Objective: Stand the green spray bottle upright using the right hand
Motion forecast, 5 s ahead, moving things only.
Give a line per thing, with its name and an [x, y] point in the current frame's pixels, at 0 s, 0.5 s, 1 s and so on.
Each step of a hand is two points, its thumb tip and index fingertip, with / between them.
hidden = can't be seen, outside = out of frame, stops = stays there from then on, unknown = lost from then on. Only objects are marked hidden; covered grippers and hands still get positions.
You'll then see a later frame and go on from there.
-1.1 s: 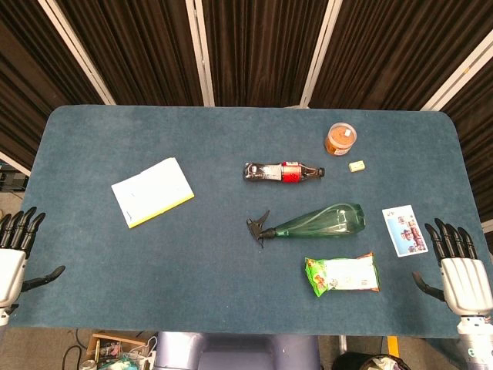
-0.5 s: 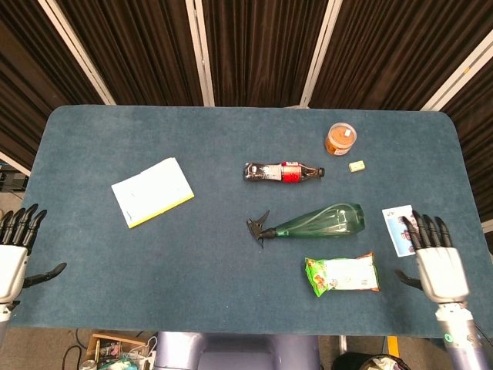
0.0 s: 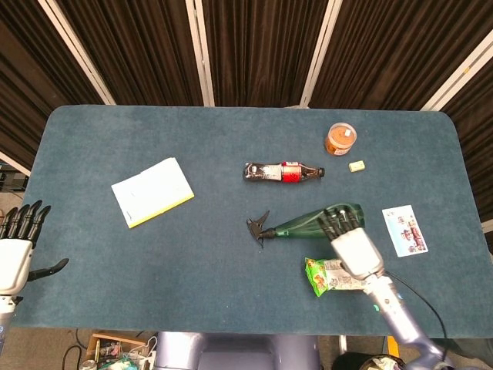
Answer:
green spray bottle: [314, 223] [314, 223] [314, 223] [313, 222] [307, 221] [300, 220] [289, 218] [306, 211] [314, 223] [313, 224] [311, 236]
right robot hand: [336, 260]/[318, 219] [310, 246]/[292, 216] [311, 236]/[297, 210] [311, 234]/[300, 211] [303, 235]/[293, 211] [297, 237]/[287, 203] [287, 237]/[283, 202] [295, 237]/[302, 202] [300, 237]/[297, 205] [299, 240]/[299, 202] [301, 249]/[303, 207]

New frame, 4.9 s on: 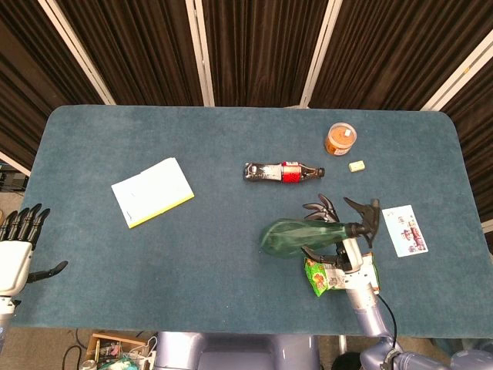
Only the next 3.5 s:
green spray bottle: [313, 234] [305, 247] [297, 247] [286, 240] [274, 227] [270, 227] [277, 228] [277, 228]
right robot hand: [302, 247]/[303, 206] [297, 256]/[303, 210] [290, 253]/[291, 209] [275, 248]/[275, 204] [273, 240]/[275, 192] [286, 242]/[288, 191] [335, 243]/[337, 193] [384, 246]/[383, 200]

